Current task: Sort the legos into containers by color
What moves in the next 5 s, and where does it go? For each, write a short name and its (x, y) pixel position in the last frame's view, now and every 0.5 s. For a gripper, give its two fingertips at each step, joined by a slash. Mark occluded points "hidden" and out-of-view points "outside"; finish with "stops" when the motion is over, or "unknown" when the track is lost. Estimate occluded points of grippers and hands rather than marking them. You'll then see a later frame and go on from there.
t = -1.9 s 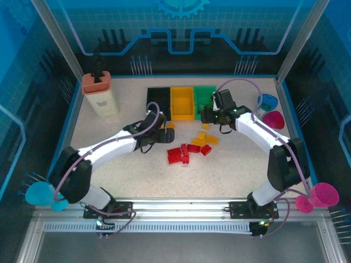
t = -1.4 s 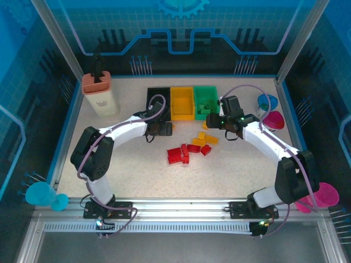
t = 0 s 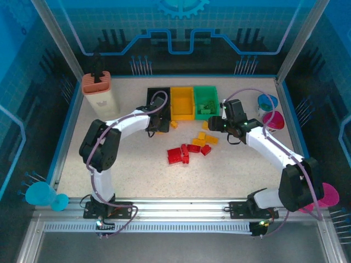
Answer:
yellow lego brick: (160, 130) hidden hidden hidden (180, 101) (180, 100) (180, 100) (180, 100) hidden hidden hidden
small yellow lego: (174, 124) (174, 124) (174, 124) hidden hidden hidden hidden hidden hidden (186, 108) (186, 108)
robot's left gripper: (153, 128)/(164, 128) (163, 110)/(174, 111) (176, 99)/(187, 100) (171, 105)/(188, 107) (166, 121)/(181, 124) (168, 124)/(181, 127) (171, 122)/(180, 125) (175, 124)/(180, 125) (179, 108)/(184, 110) (177, 96)/(192, 99) (166, 96)/(181, 98)
robot's right gripper: (212, 123)/(224, 123) (212, 125)/(224, 125) (214, 123)/(226, 124) (214, 124)/(227, 125) (214, 129)/(226, 130) (214, 131)/(226, 132) (214, 131)/(226, 132) (215, 132)/(226, 132) (216, 131)/(227, 132) (218, 132)/(230, 133) (218, 134)/(230, 136)

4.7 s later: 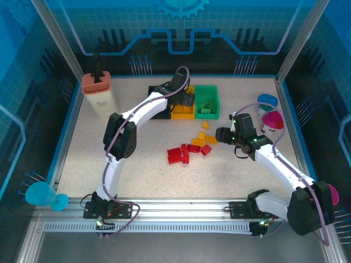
black bin: (159, 102) (159, 102) (159, 102) (159, 105) (157, 113) (157, 119) (162, 117) stops
yellow bin: (183, 102) (183, 102) (183, 102) (182, 106) (181, 113) (182, 119) (187, 117) (188, 114) stops
green bin with green legos: (207, 102) (207, 103) (207, 103) (206, 107) (206, 114) (207, 120) (212, 117) stops
yellow lego brick: hidden hidden hidden (180, 103) (179, 111) (180, 116) (184, 114) (185, 111) stops
small yellow lego: (186, 108) (186, 108) (186, 108) (186, 112) (185, 120) (185, 126) (190, 123) (191, 120) stops
small rounded yellow lego: (205, 125) (205, 125) (205, 125) (205, 125) hidden hidden hidden hidden (210, 142) (209, 141) (206, 139)
long yellow lego: (212, 140) (212, 140) (212, 140) (212, 140) hidden hidden (215, 146) (215, 146) (215, 146) (215, 146) (212, 144)
small yellow lego: (201, 135) (201, 135) (201, 135) (202, 137) (203, 141) (203, 144) stops
robot's left gripper: (174, 96)/(189, 99) (164, 96)/(179, 99) (168, 102)/(173, 103) (168, 105)/(171, 105) (165, 117)/(168, 117) (167, 122)/(171, 122) (174, 117)/(178, 116) (168, 121)/(178, 119) (163, 113)/(176, 111) (151, 121)/(164, 120) (147, 123)/(160, 122)
robot's right gripper: (219, 133)/(231, 134) (218, 135)/(230, 136) (219, 136)/(230, 137) (219, 136)/(231, 137) (218, 136)/(230, 138) (210, 142)/(222, 143) (210, 141)/(222, 141) (211, 142)/(223, 142) (218, 141)/(228, 143) (216, 144)/(226, 147) (212, 141)/(223, 144)

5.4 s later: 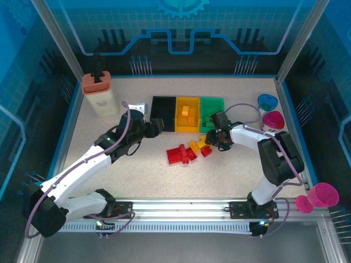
long yellow lego: hidden (212, 143) hidden hidden hidden hidden (191, 111) stops
small yellow lego: (201, 144) (201, 144) (201, 144) (201, 144) (201, 144) (201, 144) (201, 144) (202, 144) (205, 143) (208, 142) (208, 142)
robot's left gripper: (147, 123)/(160, 122) (146, 124)/(159, 123) (143, 132)/(157, 132) (142, 148)/(155, 148) (142, 155)/(155, 155) (150, 164)/(164, 166) (163, 163)/(176, 166) (165, 162)/(178, 167) (175, 165)/(188, 171) (178, 154)/(192, 160) (165, 146)/(179, 151)
robot's right gripper: (209, 141)/(219, 144) (212, 142)/(216, 143) (209, 130)/(213, 131) (197, 113)/(201, 114) (188, 110)/(199, 110) (191, 117)/(202, 116) (197, 124)/(208, 124) (201, 127)/(213, 127) (203, 128)/(214, 129) (205, 128)/(216, 129) (205, 129)/(216, 130)

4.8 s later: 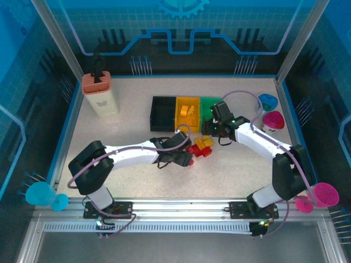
robot's left gripper: (173, 152)/(186, 158) (164, 146)/(175, 152) (164, 146)/(174, 153) (164, 149)/(173, 156) (166, 153)/(174, 158) (164, 153)/(174, 158) (166, 158)/(176, 164) (168, 157)/(177, 163) (167, 157)/(173, 161) (156, 120)/(162, 121) (153, 110)/(164, 111)
robot's right gripper: (205, 129)/(216, 130) (205, 129)/(216, 130) (206, 131)/(217, 132) (208, 132)/(218, 133) (207, 131)/(218, 132) (207, 131)/(218, 132) (209, 133)/(219, 134) (209, 134)/(220, 135) (211, 136)/(221, 138) (211, 138)/(221, 140) (207, 145)/(218, 146)

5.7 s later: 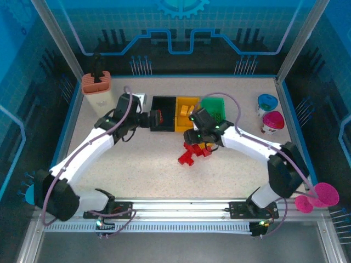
red lego brick: (189, 147) (188, 146) (187, 146) (182, 136) (173, 121) (167, 114) (165, 118) stops
robot's left gripper: (141, 116)/(157, 116) (141, 132)/(157, 134) (139, 135)/(155, 136) (139, 143)/(155, 144) (139, 147)/(154, 148) (142, 149)/(157, 151) (152, 157)/(167, 162) (170, 161)/(183, 170) (175, 158)/(185, 167) (177, 158)/(185, 165) (174, 154)/(179, 157)
robot's right gripper: (188, 138)/(198, 135) (184, 144)/(193, 140) (185, 145)/(189, 143) (172, 124)/(175, 123) (166, 105)/(169, 104) (162, 106)/(170, 105) (170, 107)/(180, 106) (184, 123)/(194, 121) (198, 131)/(208, 131) (202, 133)/(212, 134) (203, 135)/(212, 136)

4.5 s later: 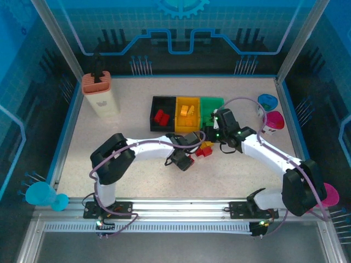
small red lego: (191, 161) (191, 161) (191, 161) (191, 161) (191, 161) (191, 161) (191, 161) hidden hidden hidden (161, 111)
robot's left gripper: (177, 158)/(185, 165) (174, 153)/(179, 157) (157, 130)/(162, 131) (160, 114)/(165, 114) (156, 111)/(170, 112) (147, 121)/(161, 122) (141, 131)/(154, 131) (139, 136)/(152, 137) (142, 147)/(154, 149) stops
robot's right gripper: (202, 133)/(212, 134) (203, 135)/(212, 136) (204, 139)/(214, 140) (202, 140)/(212, 141) (202, 145)/(212, 145) (187, 156)/(198, 152) (186, 163)/(195, 157) (184, 155)/(187, 153) (161, 123)/(164, 121) (162, 110)/(164, 109) (158, 106)/(168, 104)

